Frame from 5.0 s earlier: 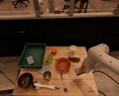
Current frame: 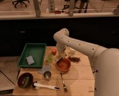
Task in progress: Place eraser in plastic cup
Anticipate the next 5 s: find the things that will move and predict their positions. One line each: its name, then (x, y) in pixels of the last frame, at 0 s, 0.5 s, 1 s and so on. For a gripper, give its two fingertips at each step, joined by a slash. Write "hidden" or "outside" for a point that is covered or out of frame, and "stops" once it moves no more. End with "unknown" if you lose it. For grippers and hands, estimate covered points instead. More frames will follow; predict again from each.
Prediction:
whiteboard eraser: (59, 58) (59, 58) (58, 58) (58, 57) (57, 57) (56, 57) (56, 57) (55, 56) (55, 56) (54, 56) (54, 56)
robot's right gripper: (61, 56)/(60, 56) (59, 56)/(59, 55) (59, 56)/(59, 55) (59, 56)/(58, 55) (58, 55)/(58, 55) (58, 55)/(57, 55) (57, 55)/(57, 54) (56, 54)/(56, 54) stops

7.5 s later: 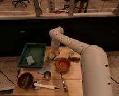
whiteboard eraser: (53, 56) (53, 56) (52, 56) (51, 56) (50, 57) stops
robot's right gripper: (55, 54)/(54, 54) (55, 54)/(54, 54) (54, 54)/(54, 54) (53, 54)/(52, 54) (52, 55)/(51, 54) (52, 57)/(48, 54) (54, 58)/(45, 53) (55, 58)/(45, 53) (55, 58)/(45, 53) (55, 58)/(46, 52) (55, 58)/(46, 52)

